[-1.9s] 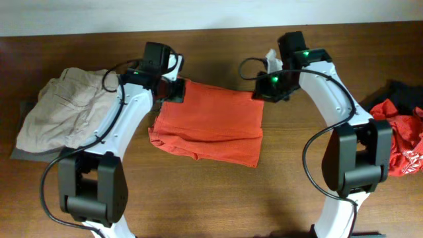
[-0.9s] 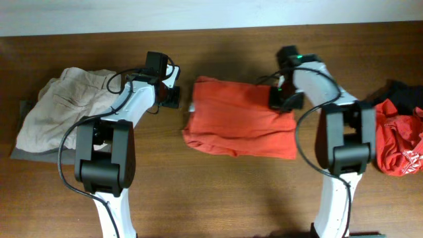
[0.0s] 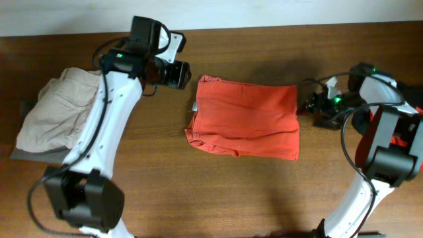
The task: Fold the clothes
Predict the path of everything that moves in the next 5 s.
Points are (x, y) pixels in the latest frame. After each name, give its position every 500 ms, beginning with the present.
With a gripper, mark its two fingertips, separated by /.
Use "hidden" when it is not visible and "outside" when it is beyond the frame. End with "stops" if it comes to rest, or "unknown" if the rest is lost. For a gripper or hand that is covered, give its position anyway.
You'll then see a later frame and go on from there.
orange-red shirt: (243, 119) (241, 119) (261, 116) (283, 112) (265, 116) (261, 116) (261, 115) (260, 114) (260, 114) (260, 114) (255, 120)
robot's left gripper: (173, 73)/(191, 77) (170, 68)/(189, 73) (169, 68)/(189, 73) (167, 67)/(187, 73) (167, 67)/(187, 73) (167, 67)/(187, 73) (167, 67)/(187, 73) (167, 67)/(187, 73) (200, 57)/(215, 64) (236, 89)/(241, 92) (237, 94)/(242, 98)
robot's right gripper: (296, 114)/(314, 125) (277, 121)/(284, 126) (305, 125)/(305, 126) (298, 95)/(299, 95) (255, 104)/(258, 104) (233, 110)/(248, 110) (277, 83)/(277, 83) (235, 91)/(235, 91) (278, 93)/(278, 93) (268, 122)/(268, 122) (246, 155)/(246, 156)

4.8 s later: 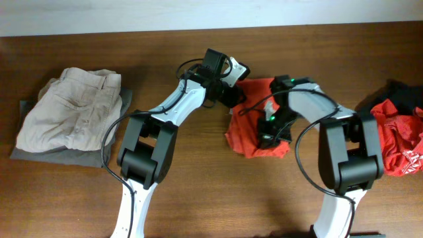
orange-red shirt: (258, 119) (250, 122) (247, 123) (247, 123) (247, 124) (245, 122) (235, 119) (231, 117) (227, 116) (216, 103) (218, 103)
robot's left gripper: (239, 95)/(245, 99) (226, 77)/(237, 83) (213, 83)/(230, 88) (218, 106)/(222, 107) (242, 143)/(242, 143) (221, 129)/(221, 129) (188, 77)/(188, 77) (209, 102)/(209, 102) (210, 104)/(210, 104) (191, 79)/(206, 82) (176, 100)/(200, 90)
robot's right gripper: (259, 149)/(259, 149) (247, 140)/(253, 140) (284, 111)/(309, 121) (296, 100)/(298, 101) (266, 89)/(266, 89) (269, 111)/(269, 111) (254, 136)/(254, 136) (268, 100)/(270, 100) (271, 134)/(271, 134) (260, 120)/(260, 120) (261, 116)/(262, 116)

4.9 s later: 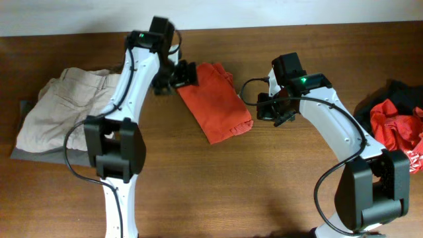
orange-red shirt: (216, 103) (224, 101) (233, 99) (234, 97) (230, 97) (227, 97) (227, 97) (228, 97) (221, 91) (178, 58) (100, 23)
robot's left gripper: (174, 93)/(199, 85) (195, 109)/(216, 94) (209, 111)/(226, 97) (207, 103)/(225, 90) (205, 109)/(225, 93) (212, 98)/(227, 91) (204, 100)/(218, 93) (217, 101)/(227, 98) (222, 99)/(223, 98) (179, 33)/(180, 33) (73, 17)/(74, 16)
robot's right gripper: (261, 115)/(261, 115) (266, 117)/(266, 117) (266, 117)/(266, 117) (256, 105)/(256, 105) (241, 121)/(241, 121) (239, 123)/(239, 123) (239, 123)/(239, 123) (239, 124)/(239, 124) (250, 123)/(251, 123) (292, 95)/(293, 95) (292, 96)/(293, 96)

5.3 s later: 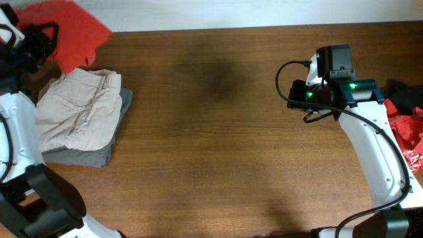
orange-red shirt: (66, 33) (85, 77) (85, 91) (78, 102) (75, 104) (74, 105) (76, 107) (78, 108) (75, 109) (72, 109) (70, 109)
robot's left gripper: (54, 29)/(56, 28) (82, 89)/(82, 87) (58, 80)/(58, 78) (73, 115)/(74, 112) (73, 125)/(77, 112) (45, 116)/(50, 94) (42, 80)/(45, 77) (64, 110)/(67, 108) (39, 81)/(60, 73) (131, 77)/(158, 85) (110, 81)/(152, 92)
robot's right gripper: (293, 99)/(293, 99) (293, 100)/(293, 100) (293, 101)/(293, 101) (293, 100)/(293, 100) (272, 107)/(272, 107) (272, 105)/(272, 105) (272, 102)/(272, 102) (272, 107)/(272, 107) (286, 102)/(291, 102) (373, 89)/(390, 106) (348, 77)/(383, 83)

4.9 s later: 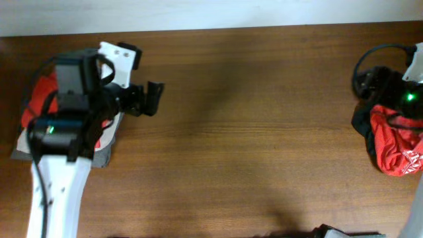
robot's left gripper: (126, 78)/(163, 89) (101, 87)/(144, 95) (101, 87)/(144, 95) (101, 87)/(144, 96) (101, 87)/(144, 96) (101, 87)/(144, 96) (101, 87)/(144, 96) (101, 87)/(144, 96) (101, 87)/(144, 96) (93, 106)/(139, 116) (107, 148)/(147, 157)
robot's right gripper: (353, 77)/(381, 87) (346, 78)/(382, 83) (333, 78)/(361, 78) (326, 86)/(350, 88) (331, 104)/(369, 91) (296, 150)/(333, 132) (290, 162)/(323, 152) stops

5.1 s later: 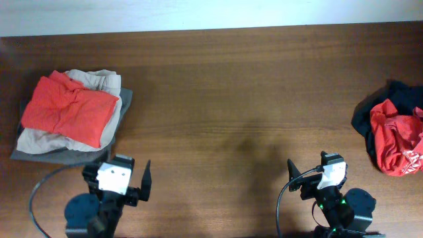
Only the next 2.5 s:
robot's left gripper: (110, 154)/(149, 164) (119, 163)/(155, 173) (123, 159)/(157, 169) stops

